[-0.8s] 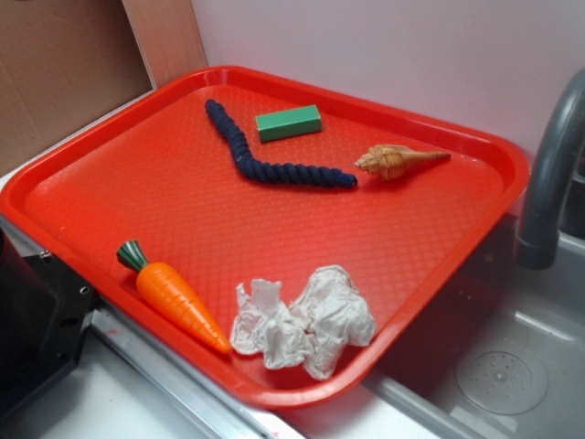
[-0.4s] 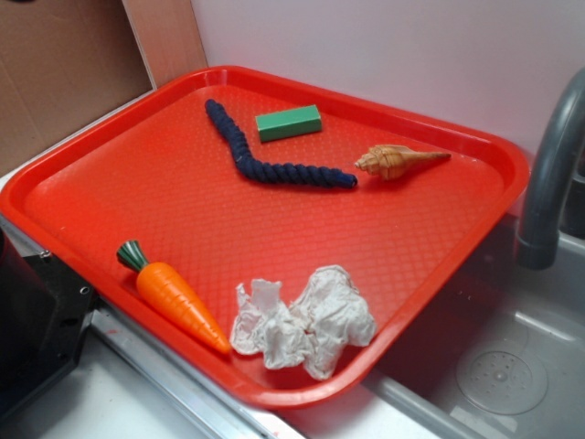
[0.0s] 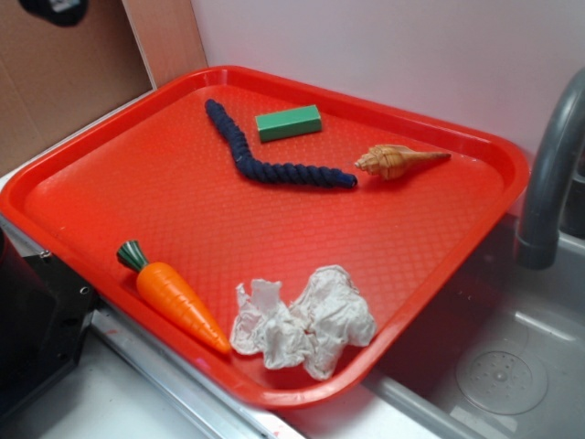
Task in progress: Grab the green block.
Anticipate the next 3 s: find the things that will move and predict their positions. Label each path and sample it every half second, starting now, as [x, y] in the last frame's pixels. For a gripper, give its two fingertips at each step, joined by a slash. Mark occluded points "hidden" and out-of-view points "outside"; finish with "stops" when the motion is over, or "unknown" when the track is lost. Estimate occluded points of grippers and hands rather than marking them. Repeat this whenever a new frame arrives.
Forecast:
green block: [289, 123] [289, 123] [289, 123] [289, 123] [289, 123] [273, 132] [227, 98]
robot's right gripper: outside/[66, 6] [113, 9]/[153, 47] [189, 50]/[223, 83] [251, 91]/[283, 117] [281, 104]/[306, 130] [286, 110]/[306, 131] [236, 79]/[262, 98]

